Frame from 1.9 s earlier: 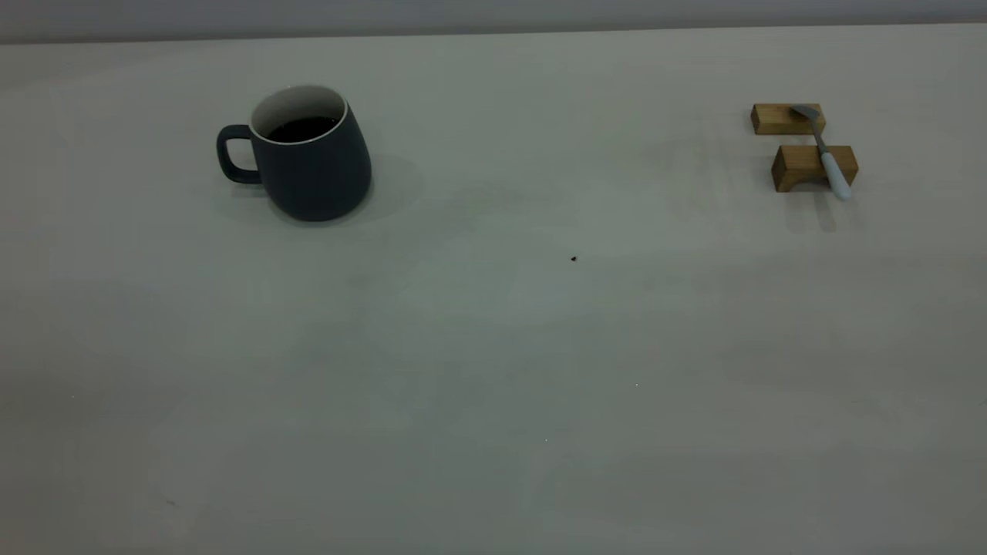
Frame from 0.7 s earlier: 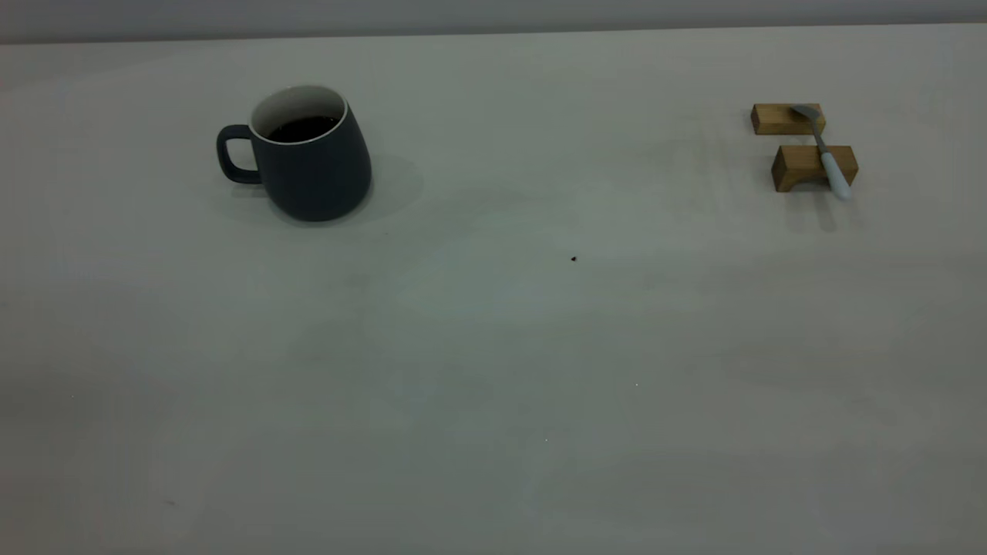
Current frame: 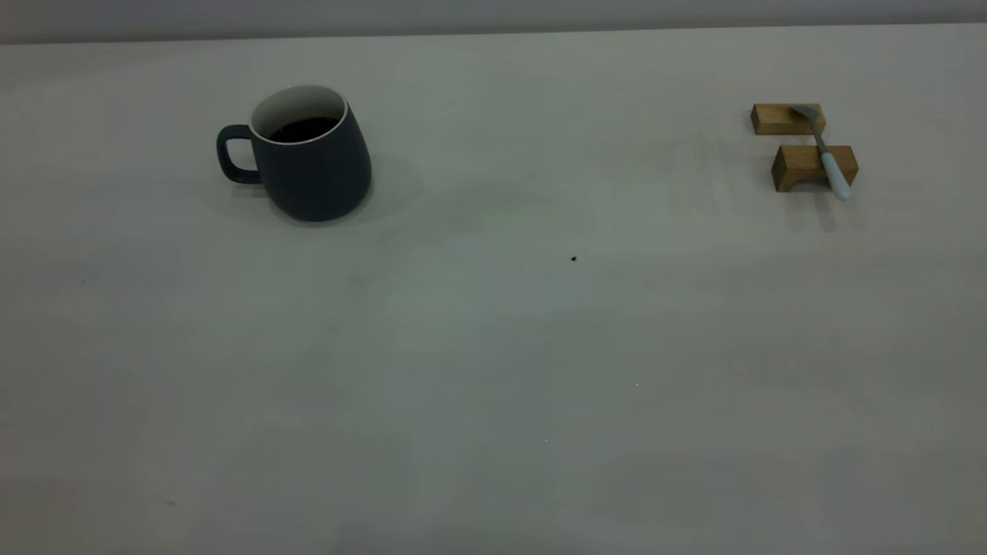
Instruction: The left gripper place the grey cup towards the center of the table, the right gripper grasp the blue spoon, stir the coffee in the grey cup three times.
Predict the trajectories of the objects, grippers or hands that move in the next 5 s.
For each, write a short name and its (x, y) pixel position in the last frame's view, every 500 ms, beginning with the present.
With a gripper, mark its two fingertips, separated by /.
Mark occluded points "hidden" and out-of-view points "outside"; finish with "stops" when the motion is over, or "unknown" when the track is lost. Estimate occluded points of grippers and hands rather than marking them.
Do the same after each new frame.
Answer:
dark grey cup of coffee: (304, 153) (304, 153) (304, 153) (306, 153) (311, 153) (335, 157) (434, 181) (475, 186) stops
robot's left gripper: outside outside (42, 3)/(71, 58) (185, 82)/(184, 131) (228, 113)/(222, 161) (268, 128)/(263, 145) (376, 149)/(371, 167) (420, 153)/(415, 172) (424, 153)/(417, 172) (428, 141)/(412, 187) outside/(364, 37)

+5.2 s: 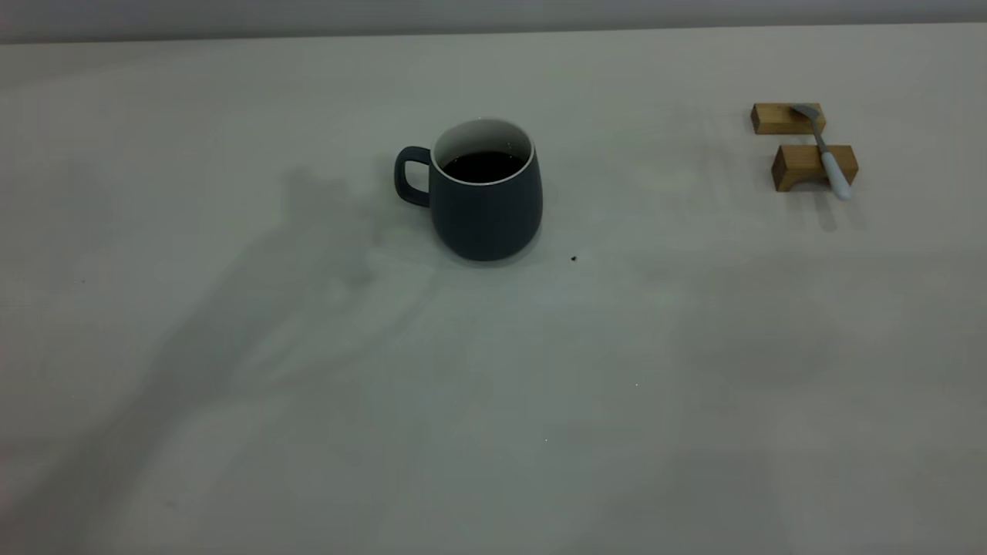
robot's right gripper: outside outside outside outside outside outside outside outside outside outside (894, 88)/(981, 75)

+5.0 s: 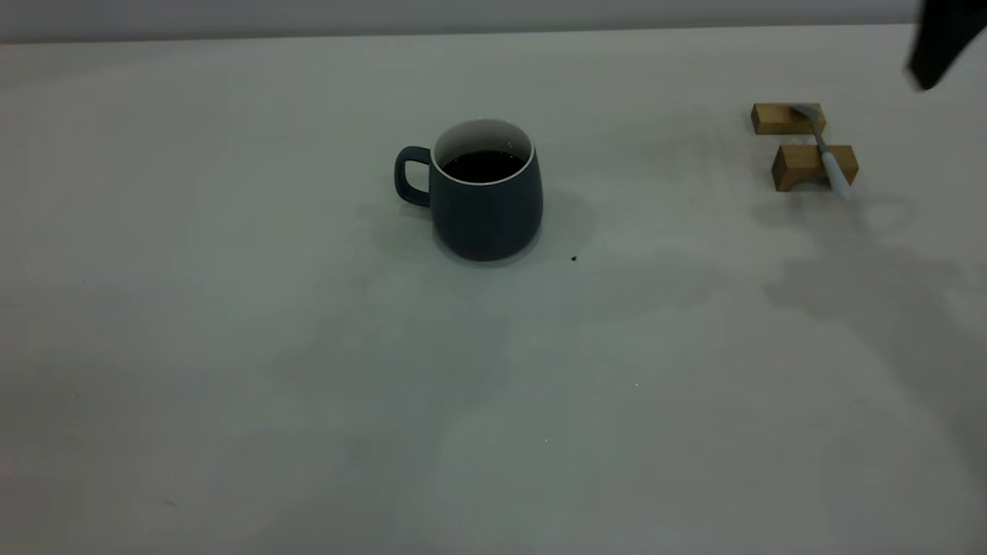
blue-handled spoon: (825, 151) (825, 151) (825, 151) (825, 151) (825, 151) (822, 121) (683, 13) (582, 5) (495, 13) (436, 37) (445, 80)
robot's right gripper: (909, 80)/outside (814, 128)/(886, 115) (787, 158)/(851, 144) (802, 196)/(864, 182) (815, 195)/(855, 186) (827, 170)/(842, 167) (663, 1)/(678, 9) outside outside outside (405, 18)/(407, 27)

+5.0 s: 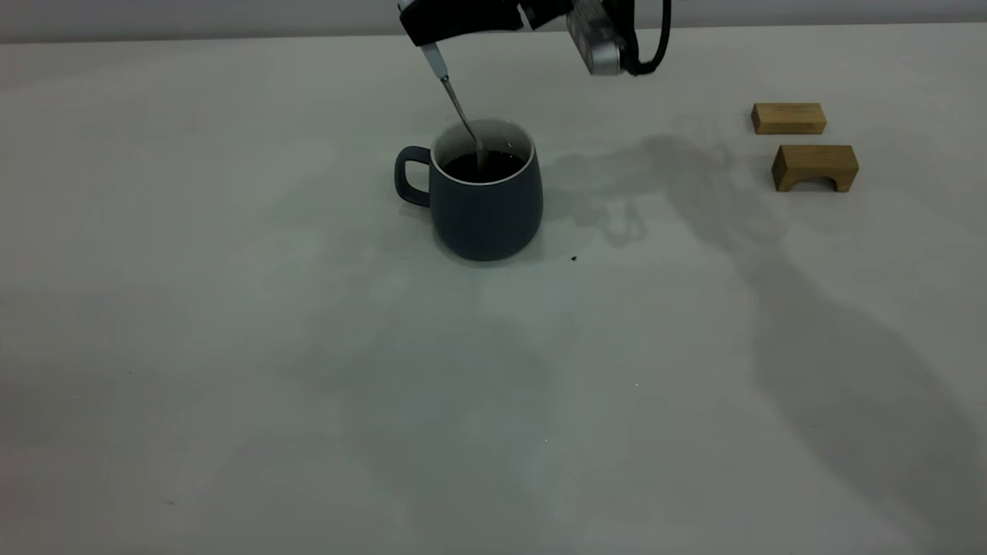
blue-handled spoon: (446, 83) (464, 119) (486, 136) (495, 139) (496, 139) (476, 134) (471, 139) (487, 149) (479, 156) (464, 162) (461, 165)
robot's right gripper: (409, 20)/(410, 29) (419, 55)/(420, 66) (460, 82)/(462, 92) (446, 65)/(445, 72) (458, 80)/(461, 92) (460, 87)/(460, 93) (427, 70)/(429, 81) (459, 100)/(460, 108) (441, 82)/(441, 89) (440, 76)/(443, 96) (433, 22)/(476, 91)

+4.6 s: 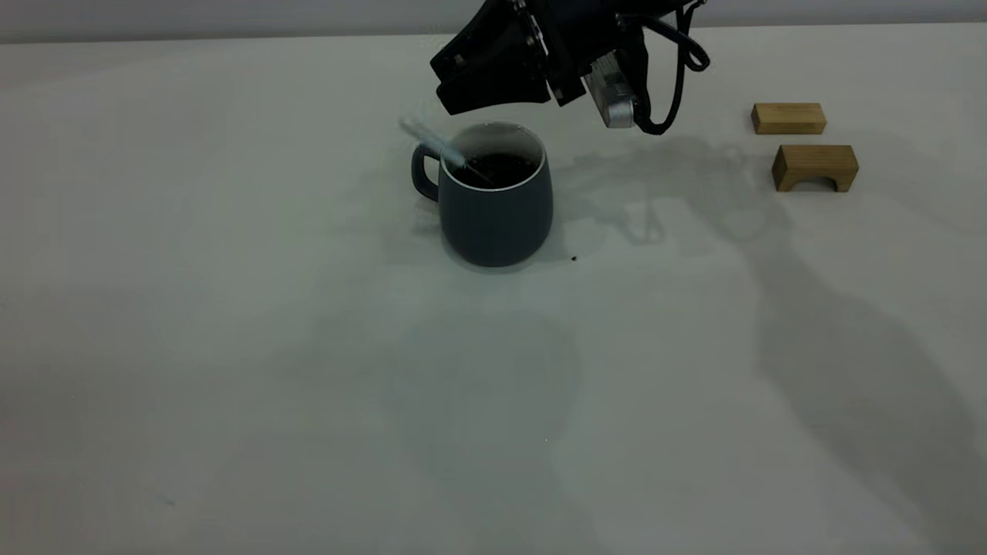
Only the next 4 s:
robot's right gripper: (439, 73)/(444, 100) outside/(481, 36) outside outside outside outside outside outside outside

